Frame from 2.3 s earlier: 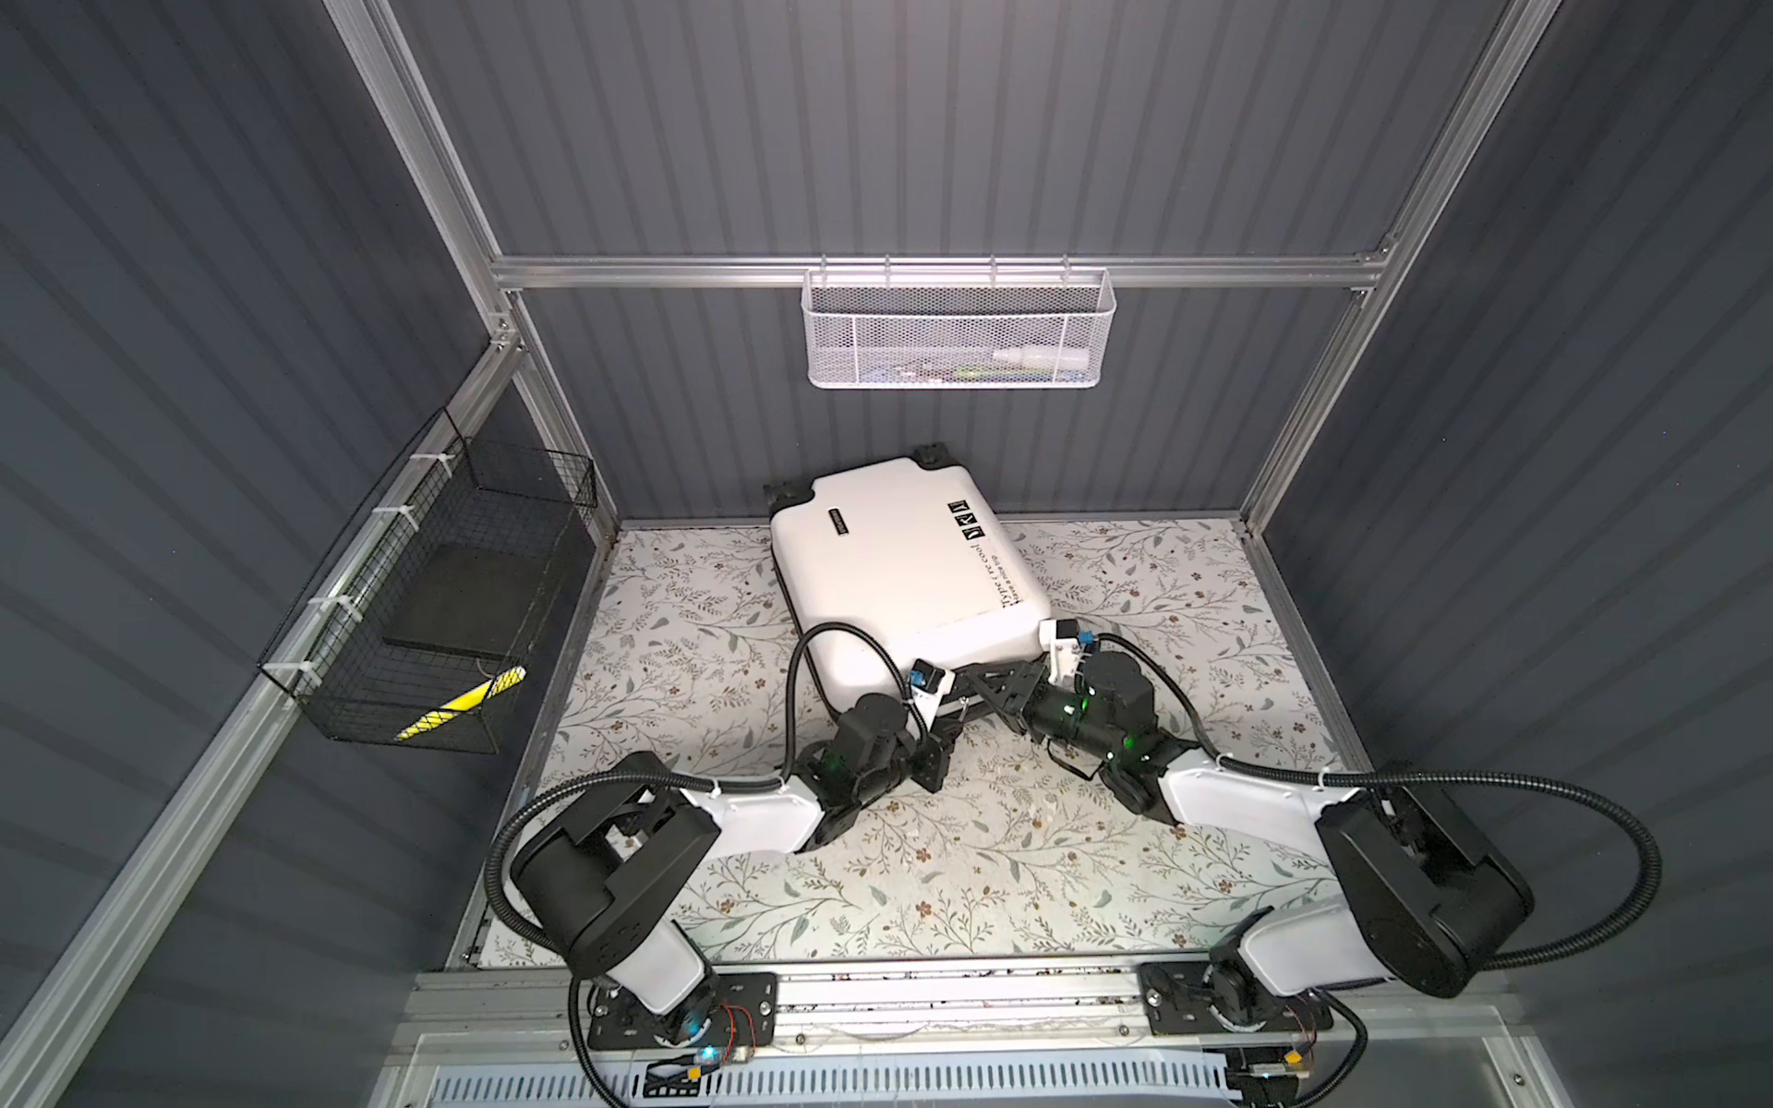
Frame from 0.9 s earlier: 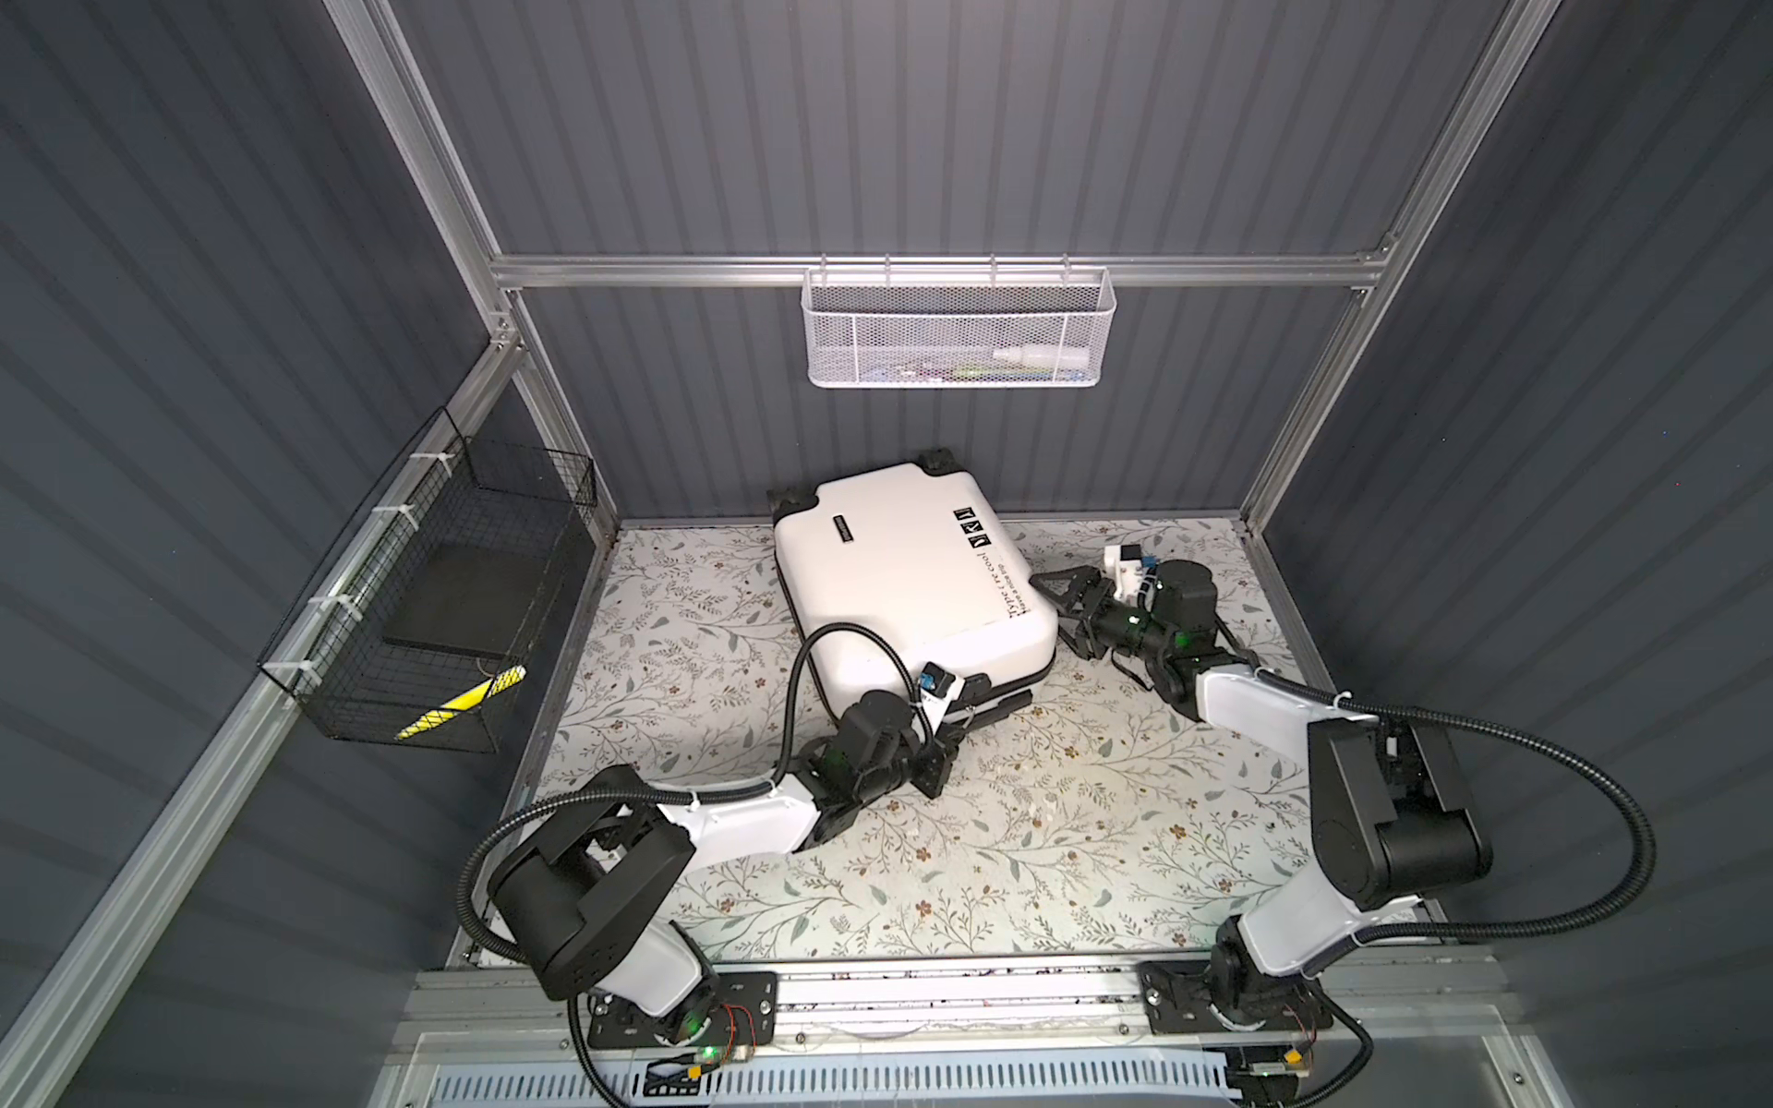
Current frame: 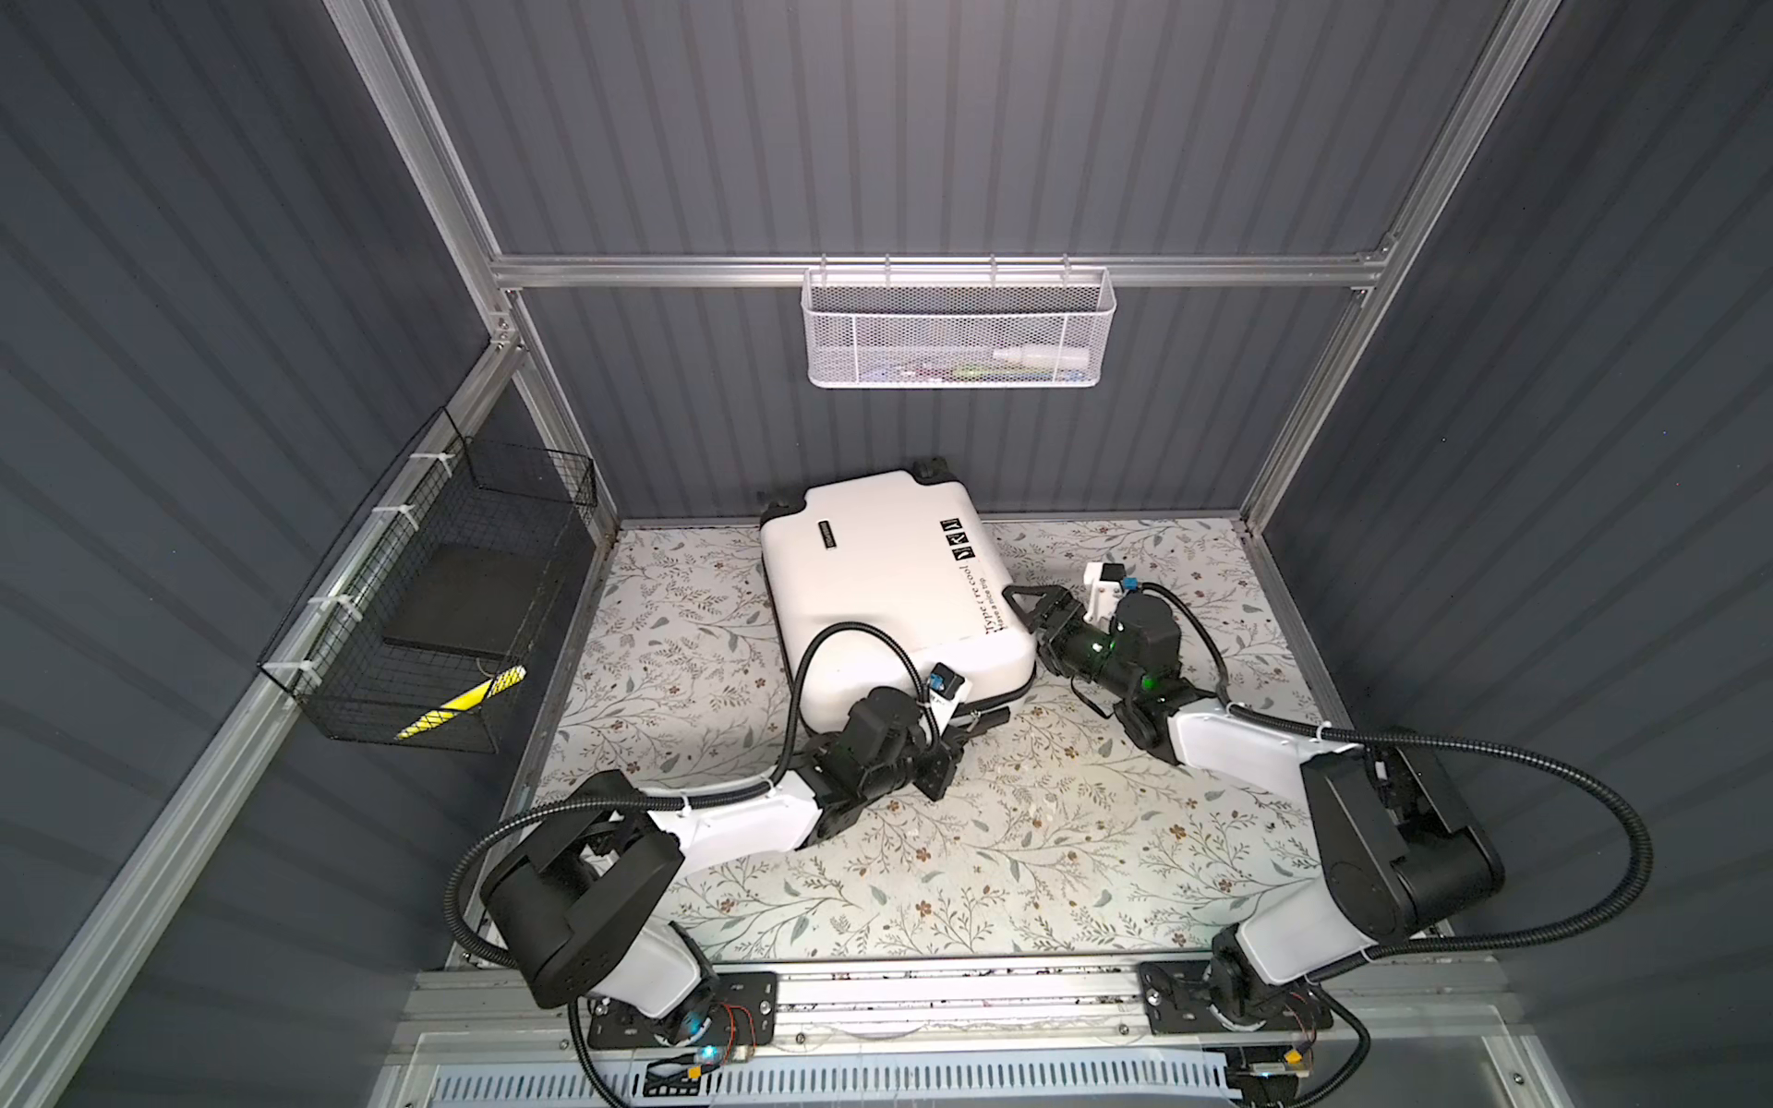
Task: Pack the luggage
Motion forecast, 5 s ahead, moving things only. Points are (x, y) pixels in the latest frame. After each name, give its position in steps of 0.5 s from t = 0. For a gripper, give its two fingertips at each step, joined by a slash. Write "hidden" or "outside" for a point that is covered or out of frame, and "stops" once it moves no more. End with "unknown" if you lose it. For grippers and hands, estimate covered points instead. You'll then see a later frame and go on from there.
robot's left gripper: (969, 738)/(971, 739) (954, 713)/(983, 741) (848, 674)/(921, 694) (734, 597)/(806, 578) (748, 578)/(805, 554) (776, 561)/(826, 537) (839, 537)/(887, 519) (819, 530)/(875, 514) (775, 616)/(833, 594) (781, 714)/(828, 697) (810, 766)/(841, 760)
robot's right gripper: (1001, 593)/(1016, 623) (1016, 606)/(1028, 638) (1036, 627)/(1050, 658) (1030, 625)/(1046, 654) (1023, 614)/(1039, 643) (1022, 609)/(1035, 639) (1030, 645)/(1039, 676) (1006, 661)/(1017, 689) (971, 674)/(988, 693) (1011, 734)/(1039, 745) (1013, 724)/(1035, 746)

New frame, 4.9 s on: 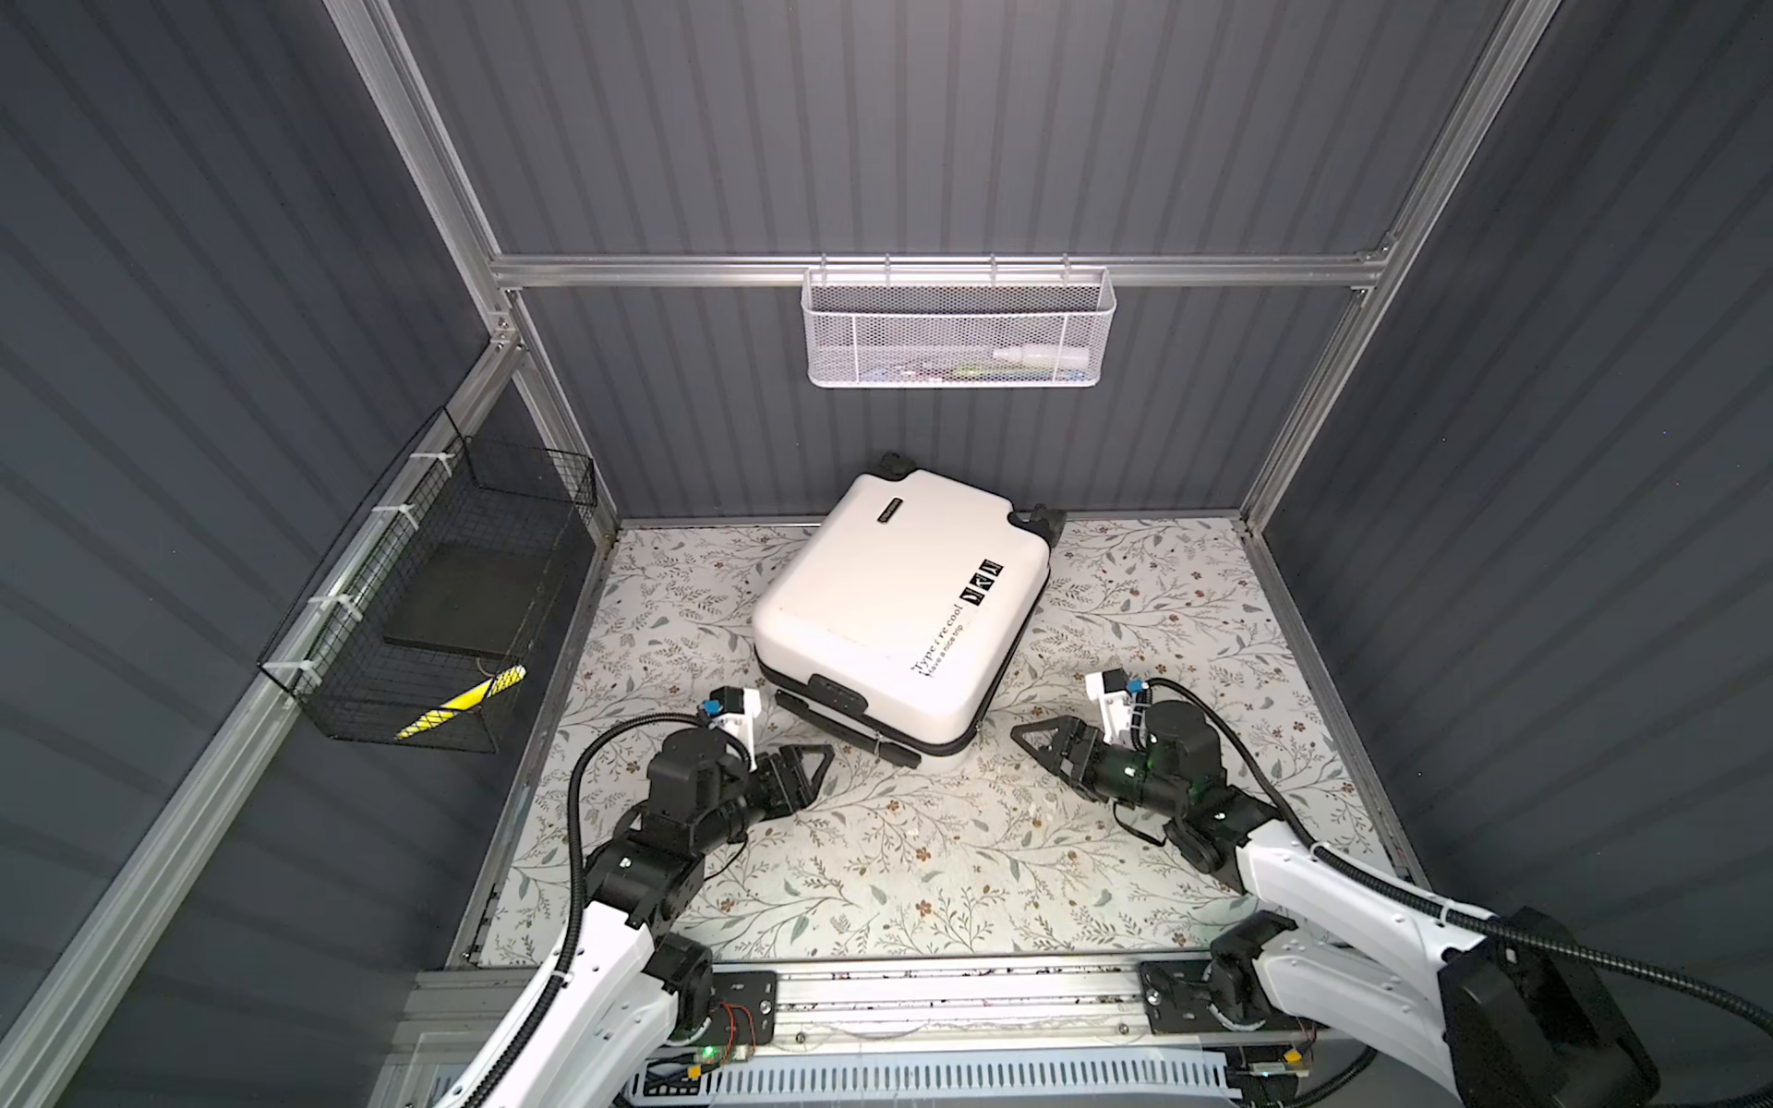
robot's left gripper: (799, 762)/(833, 753) (861, 773)/(894, 782) (867, 763)/(887, 768) (875, 760)/(888, 764) (875, 758)/(886, 762) (883, 756)/(890, 758) (884, 755)/(885, 755) (877, 752)/(891, 757) (864, 745)/(880, 750) (872, 740)/(886, 744) (887, 743)/(888, 743)
robot's right gripper: (1013, 732)/(1037, 752) (1019, 671)/(1034, 699) (1019, 642)/(1033, 675) (1011, 638)/(1026, 673) (1006, 639)/(1022, 675) (1001, 637)/(1017, 672) (988, 647)/(1005, 682) (977, 649)/(996, 683) stops

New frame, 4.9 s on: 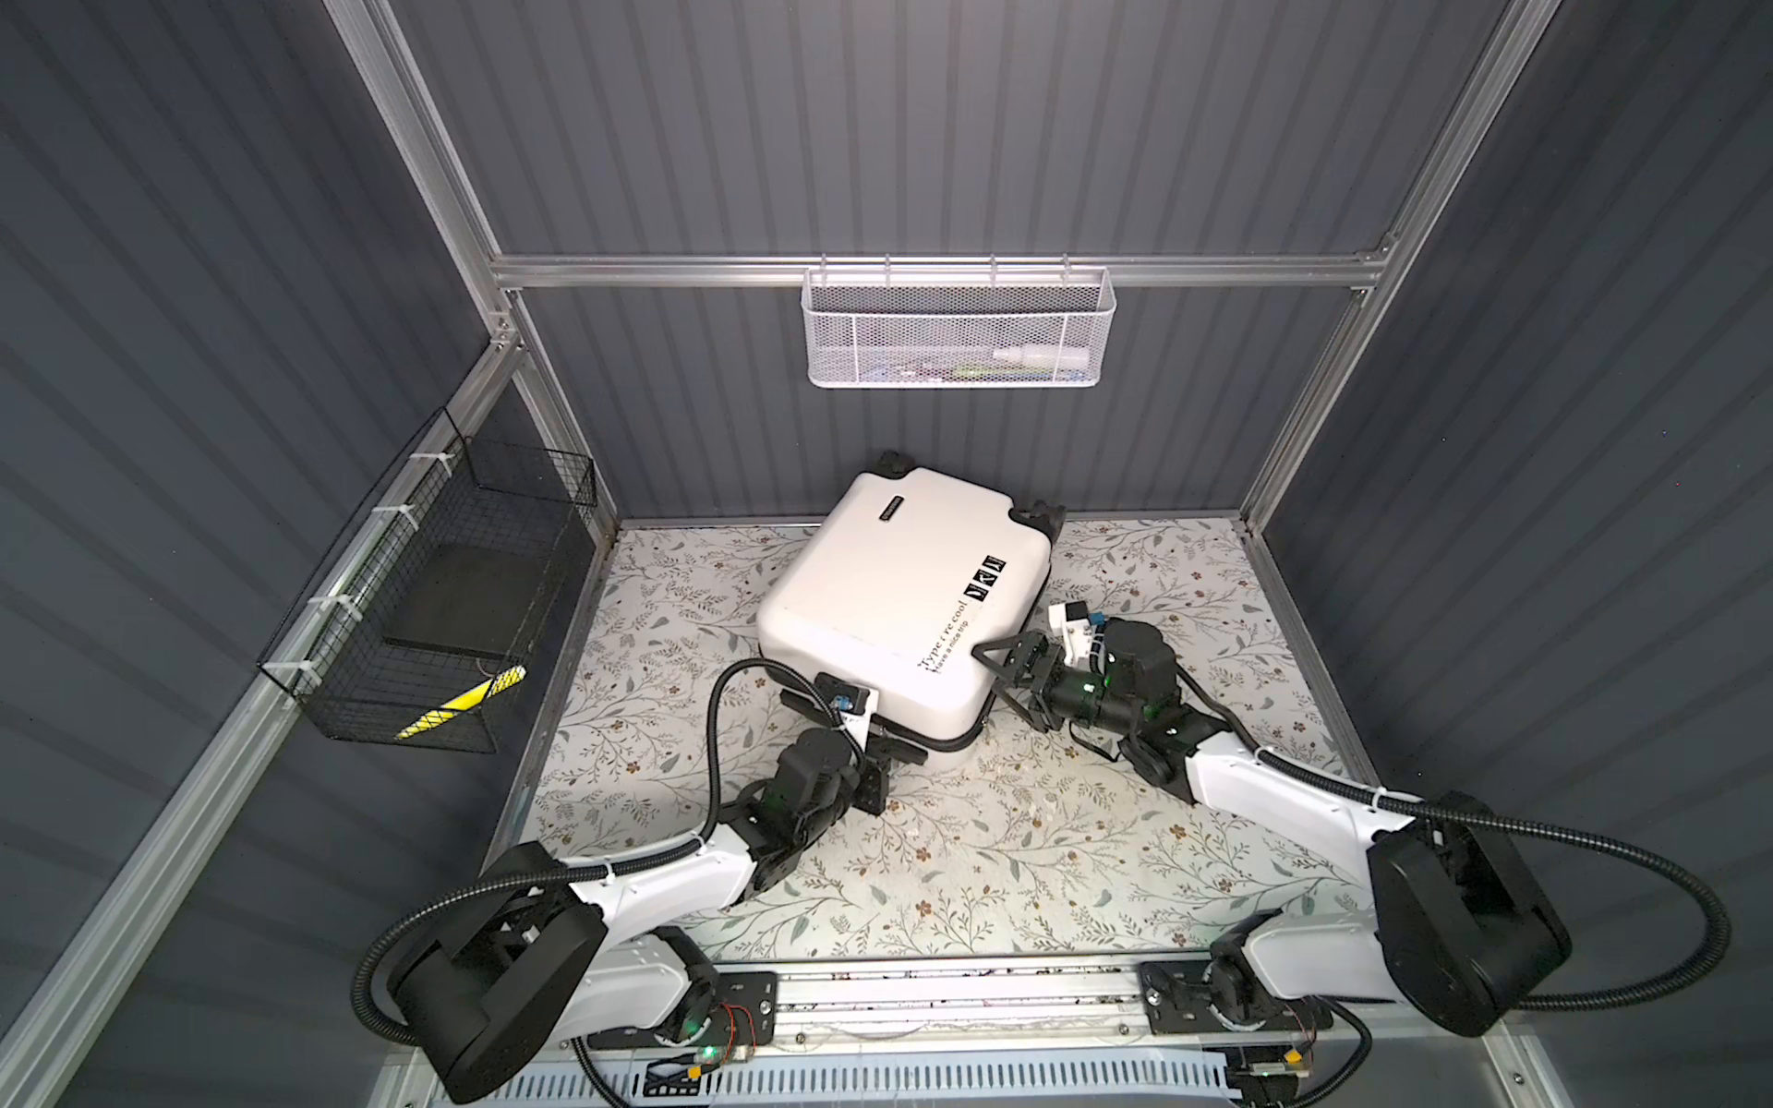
robot's left gripper: (886, 742)/(888, 743) (890, 749)/(891, 749) (905, 765)/(906, 765) stops
robot's right gripper: (973, 652)/(992, 686) (968, 650)/(988, 684) (947, 652)/(969, 685) (932, 650)/(956, 683) (985, 672)/(1004, 702) (984, 726)/(1000, 730) (960, 743)/(976, 744) (946, 736)/(960, 737) (947, 738)/(951, 738) stops

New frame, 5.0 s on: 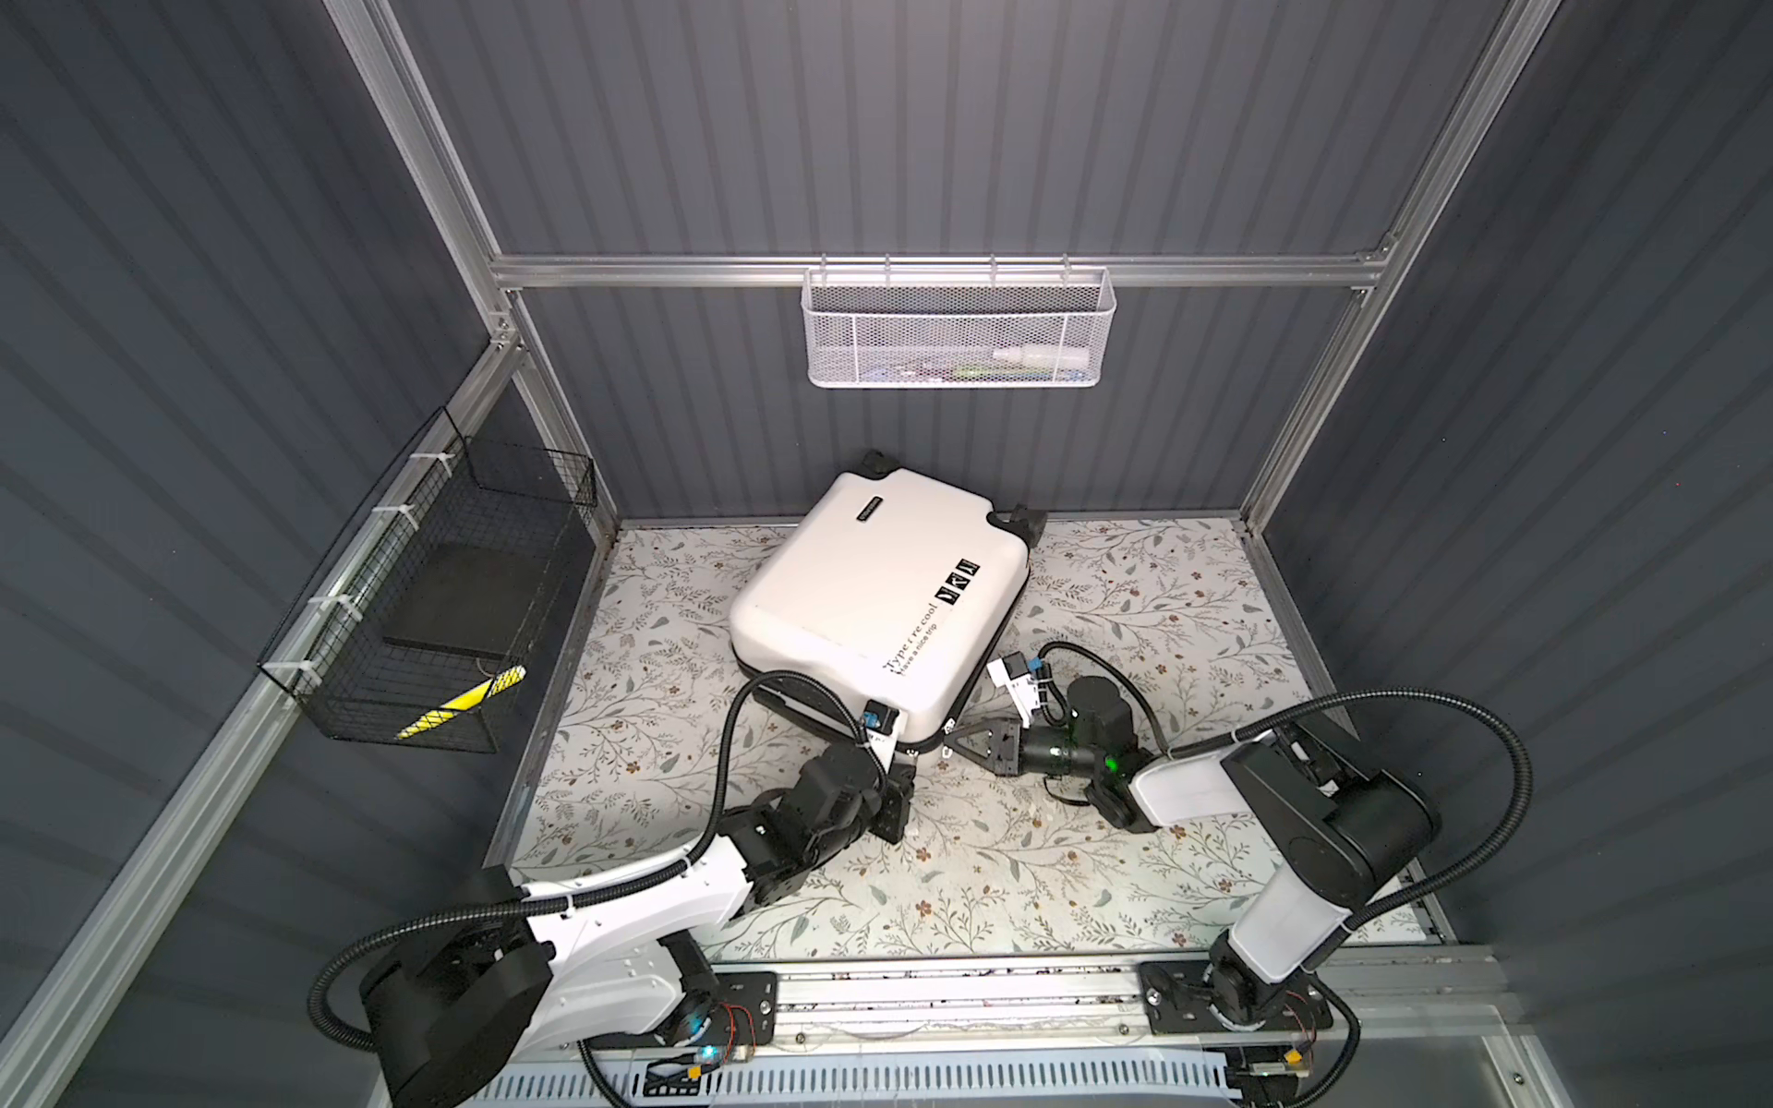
robot's left gripper: (914, 773)/(915, 773) (912, 774)/(914, 775) (909, 776)/(910, 777) (908, 777)/(909, 778) (924, 772)/(925, 773) (933, 766)/(934, 767) (945, 764)/(946, 764) (947, 763)/(947, 764) (955, 765)/(956, 765) (933, 762)/(934, 762) (896, 747)/(934, 764)
robot's right gripper: (943, 746)/(943, 746) (940, 751)/(941, 751) (931, 755)/(932, 755) (931, 755)/(932, 755) (931, 756)/(931, 756) (934, 779)/(937, 780) (975, 800)/(984, 807) (998, 770)/(1019, 771) (980, 767)/(1012, 753) (959, 760)/(989, 743) (959, 745)/(984, 733)

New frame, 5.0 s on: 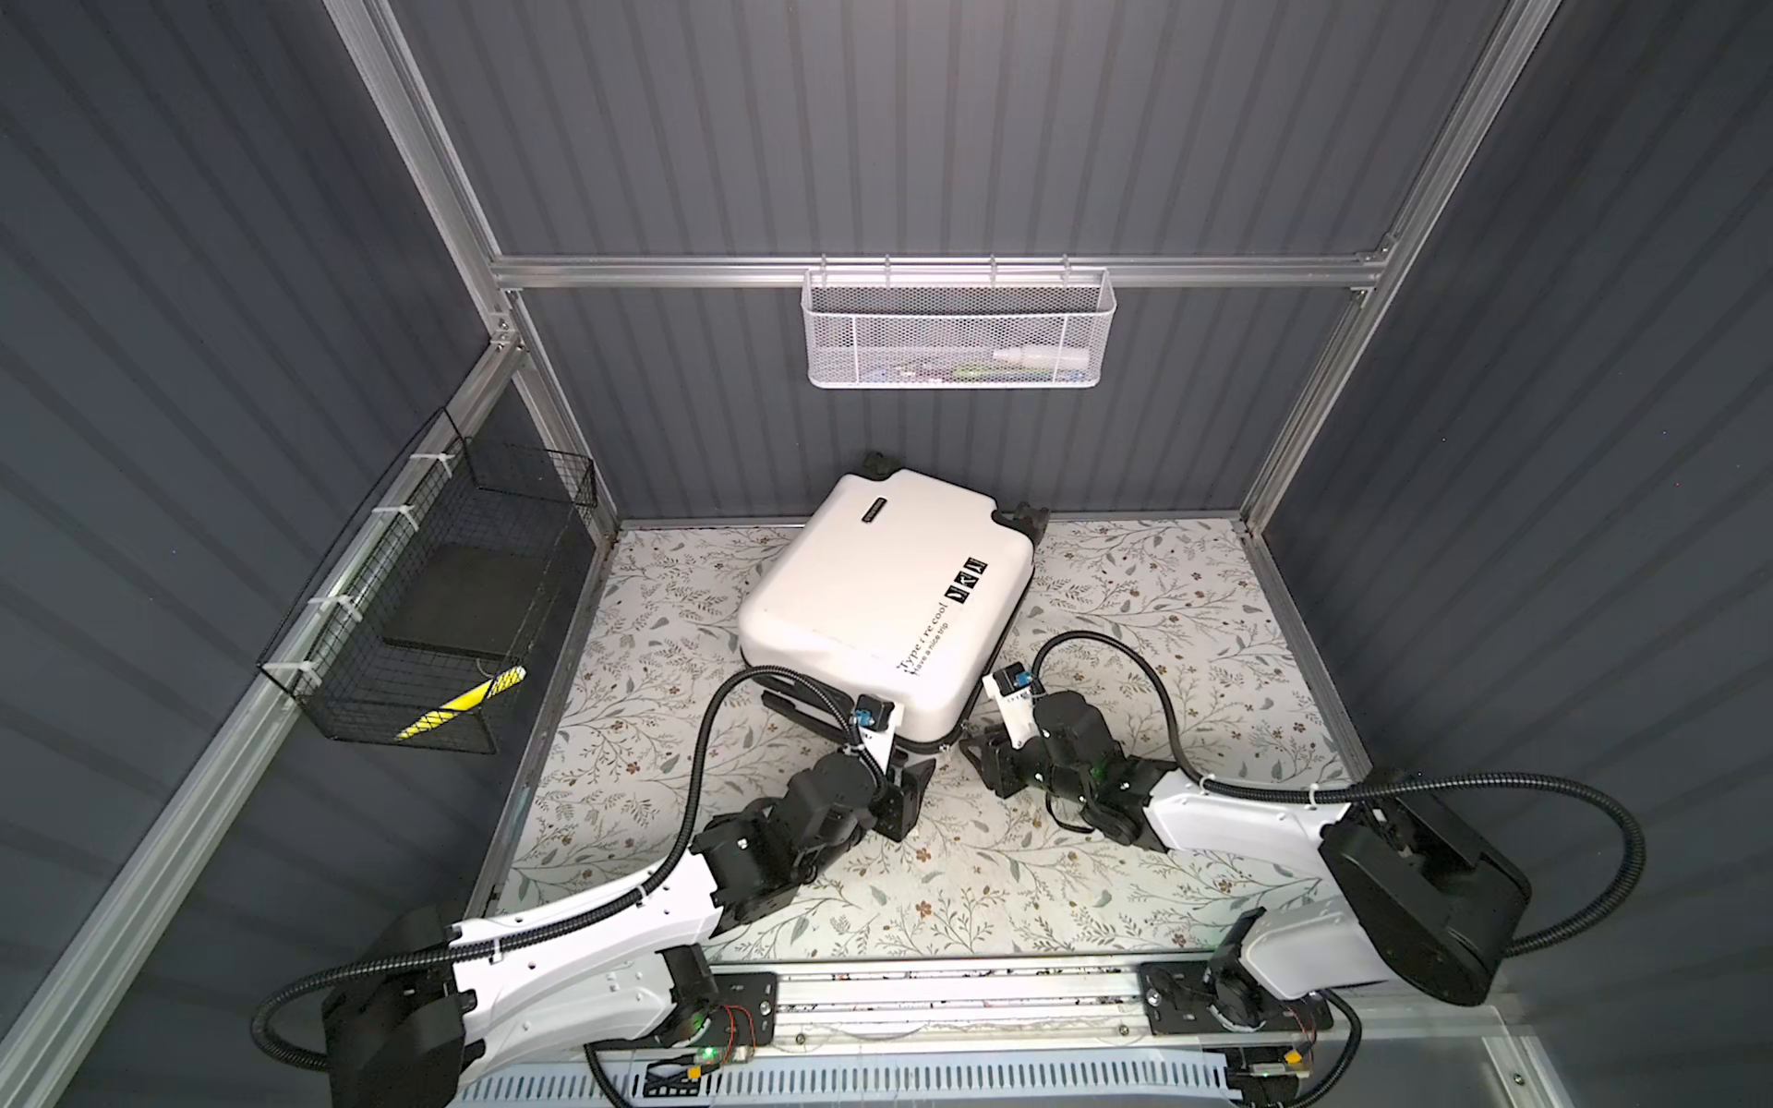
robot's left gripper: (896, 747)/(934, 764) (883, 731)/(941, 754) (854, 700)/(927, 714) (853, 698)/(926, 701) (862, 714)/(933, 718) (836, 669)/(911, 673) (737, 557)/(810, 546) (741, 559)/(802, 547) (770, 577)/(825, 567) (766, 574)/(828, 566) (687, 651)/(760, 641)
robot's right gripper: (959, 745)/(984, 733) (963, 738)/(972, 733) (962, 742)/(964, 741) (965, 747)/(967, 746) (945, 768)/(948, 766) (937, 792)/(980, 761) (984, 757)/(1037, 737) (1055, 722)/(1105, 727) (1076, 706)/(1124, 718) (1112, 679)/(1162, 701) (1154, 655)/(1217, 693)

